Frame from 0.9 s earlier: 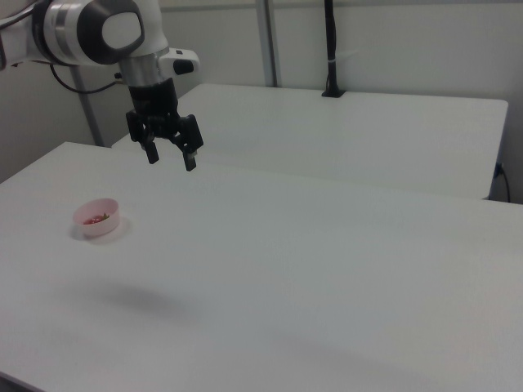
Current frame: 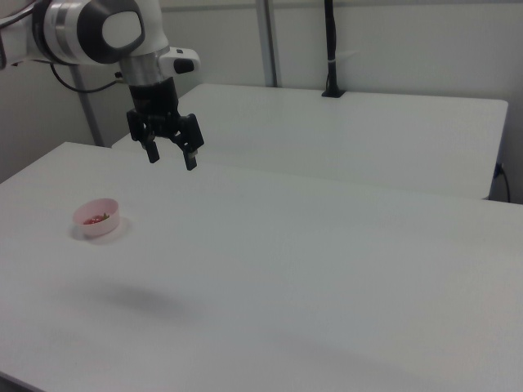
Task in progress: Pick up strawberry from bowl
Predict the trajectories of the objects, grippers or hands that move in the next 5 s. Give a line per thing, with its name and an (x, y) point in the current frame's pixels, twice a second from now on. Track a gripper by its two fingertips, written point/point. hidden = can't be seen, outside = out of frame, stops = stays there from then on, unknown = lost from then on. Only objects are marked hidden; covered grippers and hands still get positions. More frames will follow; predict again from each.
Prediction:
red strawberry: (96, 221) (96, 221) (96, 221) (97, 221) (98, 221) (100, 221) (96, 218) (93, 217) (95, 213) (103, 204) (110, 195)
gripper: (192, 168)/(158, 162) (196, 168)/(162, 163) (148, 163)/(115, 162) (110, 193)/(82, 190) (111, 208)/(86, 207) (119, 210)/(95, 210) (119, 216)/(95, 217) (108, 225)/(96, 226) (107, 222)/(97, 223) (107, 214)/(98, 215) (117, 203)/(110, 203)

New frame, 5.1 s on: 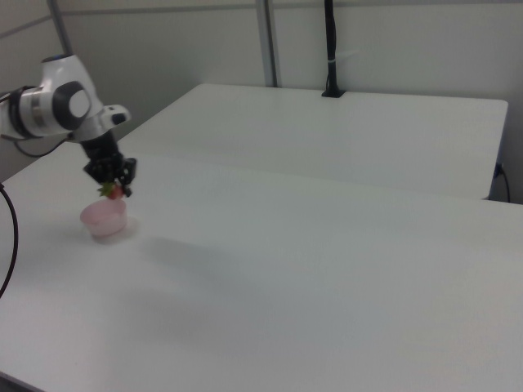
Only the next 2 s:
red strawberry: (113, 192) (146, 214) (179, 237) (186, 242) (185, 242)
gripper: (129, 196)/(122, 197) (207, 210)/(198, 211) (216, 228)/(205, 230) (215, 184)/(183, 184) (185, 164)/(147, 156)

